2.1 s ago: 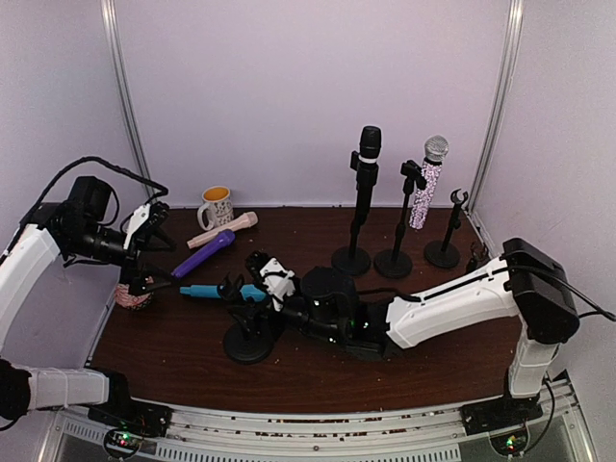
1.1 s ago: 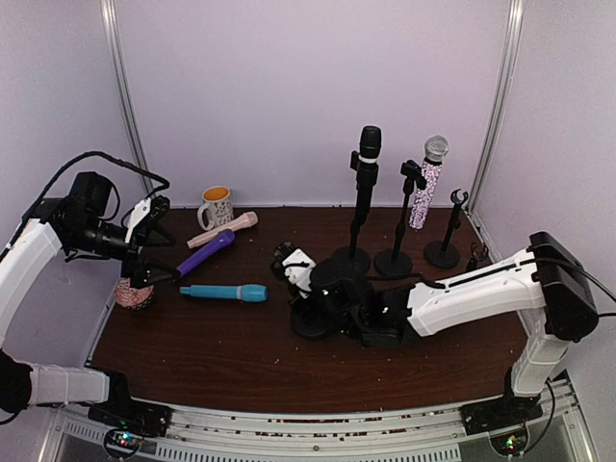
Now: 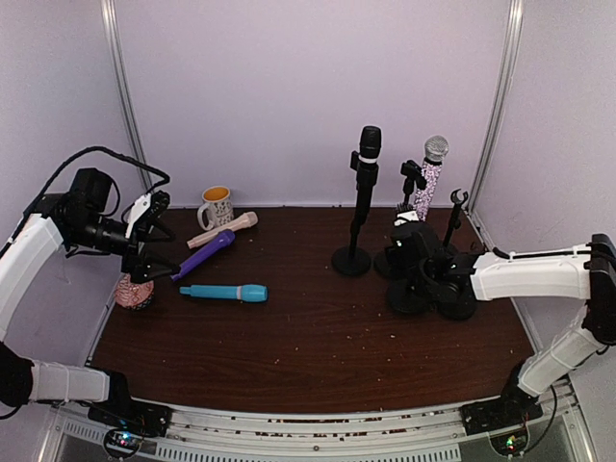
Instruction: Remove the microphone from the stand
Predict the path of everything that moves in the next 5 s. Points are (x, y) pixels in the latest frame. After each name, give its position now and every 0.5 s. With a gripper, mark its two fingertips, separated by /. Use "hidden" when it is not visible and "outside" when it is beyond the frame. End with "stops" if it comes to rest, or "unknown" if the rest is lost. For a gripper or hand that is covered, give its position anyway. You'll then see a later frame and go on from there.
glittery microphone with silver head: (427, 181) (427, 181) (427, 181) (427, 181) (426, 181) (426, 175) (437, 153) (462, 111) (412, 120) (327, 180) (275, 225)
black telescopic stand with clip: (398, 225) (398, 225) (398, 225) (398, 225) (398, 225) (399, 221) (407, 203) (420, 168) (376, 190) (315, 250) (274, 286)
robot's left gripper: (176, 238)/(179, 269) (176, 237)/(179, 269) (176, 233)/(179, 264) (175, 229)/(179, 260) stops
robot's right gripper: (394, 248)/(422, 241) (406, 218)/(449, 216) (412, 176)/(451, 170) (416, 177)/(449, 168) (411, 176)/(432, 168) (411, 173)/(428, 167) (420, 145)/(438, 140) (455, 94)/(475, 94) (396, 99)/(418, 90) (301, 179)/(323, 166) (250, 220)/(273, 208)

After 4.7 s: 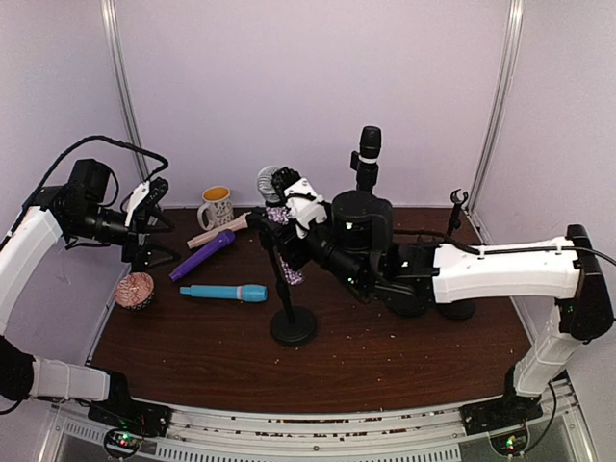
glittery microphone with silver head: (280, 223) (270, 226) (264, 231) (265, 234) (264, 235) (264, 235) (271, 217) (338, 134) (316, 225) (303, 240) (291, 251)
black telescopic stand with clip: (283, 287) (267, 284) (257, 285) (257, 288) (257, 288) (256, 288) (255, 289) (254, 290) (254, 290) (254, 290) (255, 285)
robot's left gripper: (175, 228)/(180, 257) (175, 229)/(179, 258) (184, 231)/(185, 260) (212, 199)/(203, 234) (243, 204)/(225, 236) (248, 224)/(235, 241) (244, 225)/(239, 233) (250, 214)/(236, 238) (225, 202)/(212, 237) (194, 224)/(189, 253) (189, 230)/(184, 260)
robot's right gripper: (264, 221)/(285, 206) (247, 222)/(270, 210) (240, 216)/(281, 199) (245, 205)/(280, 183) (247, 223)/(266, 206) (248, 224)/(266, 208) (251, 224)/(266, 211) (336, 105)/(354, 101) (309, 206)/(329, 204) (309, 226)/(325, 233) (302, 234)/(314, 246)

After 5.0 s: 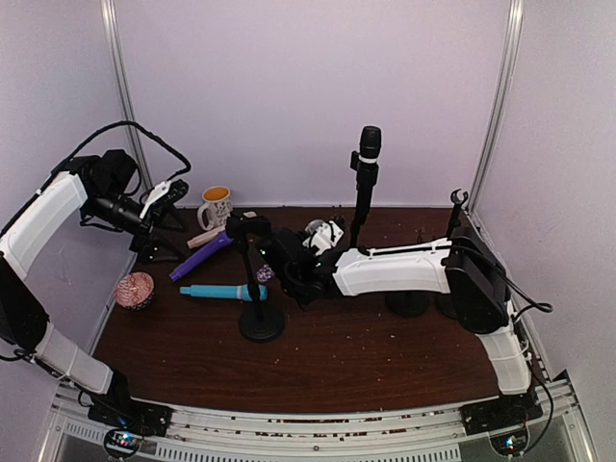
glittery microphone with silver head: (292, 250) (287, 264) (265, 256) (257, 238) (257, 238) (257, 238) (257, 238) (257, 238) (257, 238) (257, 238) hidden
black telescopic stand with clip: (255, 285) (255, 284) (255, 284) (255, 284) (255, 284) (255, 283) (253, 281) (250, 275) (251, 269) (251, 258) (236, 230)
blue toy microphone: (225, 293) (225, 294) (225, 294) (225, 294) (225, 294) (225, 294) (225, 289) (226, 271) (226, 266) stops
robot's left gripper: (189, 230)/(184, 260) (187, 232)/(183, 261) (187, 231)/(183, 261) (189, 231)/(184, 260) (188, 231)/(184, 259) (188, 230)/(184, 258) (188, 228)/(184, 256) (184, 224)/(182, 254) (180, 227)/(181, 256) (193, 254)/(193, 277) (213, 259)/(208, 278)
robot's right gripper: (302, 233)/(314, 245) (303, 251)/(311, 264) (271, 252)/(285, 271) (282, 266)/(299, 274) (252, 286)/(273, 275) (245, 287)/(261, 276) (248, 288)/(255, 282) (238, 288)/(255, 277) (242, 280)/(250, 276) (240, 267)/(249, 262) (218, 250)/(226, 245)

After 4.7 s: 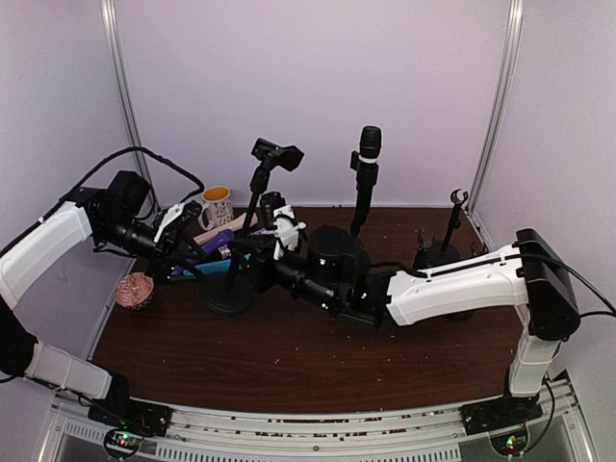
black telescopic stand with clip: (244, 234) (231, 227) (218, 220) (211, 212) (206, 202) (213, 197) (217, 196) (216, 197) (211, 198) (203, 195) (204, 195)
robot's left gripper: (205, 257)/(203, 278) (216, 262)/(211, 278) (215, 267)/(213, 271) (211, 263)/(208, 266) (203, 261)/(198, 264) (214, 247)/(211, 251) (216, 242)/(214, 246) (215, 242)/(213, 246) (214, 241)/(211, 245) (204, 242)/(199, 245) (209, 238)/(205, 241)
robot's right gripper: (230, 245)/(239, 241) (210, 245)/(219, 240) (202, 232)/(211, 227) (196, 222)/(202, 217) (186, 218)/(189, 211) (215, 212)/(241, 201) (203, 208)/(227, 203) (207, 202)/(218, 200) (201, 202)/(210, 200) (191, 194)/(193, 192) (222, 189)/(233, 187)

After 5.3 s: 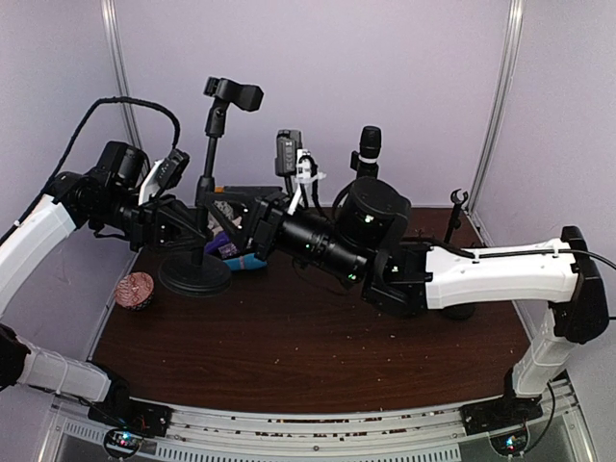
black telescopic stand with clip: (205, 195) (203, 206) (211, 223) (237, 261) (330, 273) (355, 278) stops
black microphone with white ring: (367, 173) (367, 173) (367, 173) (367, 173) (367, 173) (367, 173) (367, 173) (367, 173) (366, 173) (360, 173) (352, 167)
robot's left gripper: (209, 237)/(205, 240) (211, 236)/(207, 240) (212, 238)/(209, 242) (216, 235)/(204, 256) (205, 228)/(201, 254) (202, 223)/(201, 251) (196, 212)/(198, 239) (192, 204)/(196, 230) (193, 204)/(196, 230) (192, 205)/(194, 231) (189, 208)/(192, 234)
robot's right gripper: (207, 196)/(225, 190) (198, 184)/(211, 181) (196, 191)/(207, 189) (209, 222)/(219, 217) (343, 260)/(353, 257) (354, 265)/(364, 263) (329, 272)/(370, 266) (358, 196)/(401, 198) (352, 174)/(395, 168) (346, 173)/(375, 166) (345, 165)/(362, 161)

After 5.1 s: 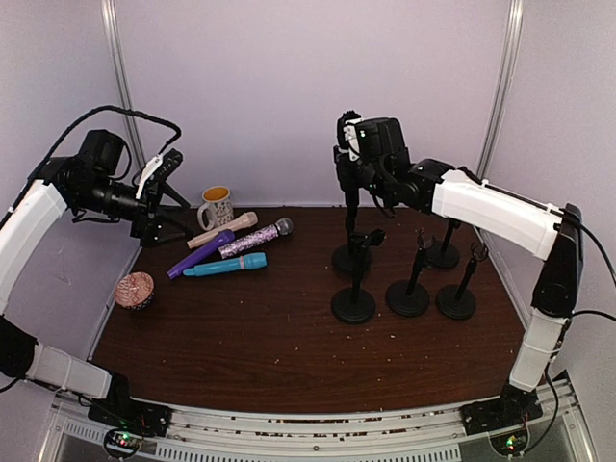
black microphone with white ring: (350, 166) (314, 143) (277, 150) (251, 187) (242, 225) (237, 238) (239, 240) (238, 241) (237, 241) (242, 219) (266, 150)
tall black microphone stand: (349, 218) (310, 198) (273, 209) (250, 248) (245, 285) (236, 297) stops
robot's left gripper: (189, 208)/(192, 234) (187, 208)/(191, 234) (184, 206)/(188, 233) (182, 209)/(183, 240) (184, 227)/(178, 262) (199, 225)/(187, 260) (218, 222)/(201, 260) (225, 215)/(209, 250) (222, 228)/(212, 245) (219, 231)/(213, 242) (218, 225)/(205, 253)
robot's right gripper: (340, 163)/(358, 158) (307, 140)/(326, 134) (264, 147)/(284, 138) (237, 187)/(255, 175) (230, 230)/(244, 215) (225, 248)/(238, 232) (223, 222)/(246, 192) (216, 230)/(237, 202) (220, 222)/(233, 206) (223, 197)/(237, 182) (290, 97)/(307, 92)

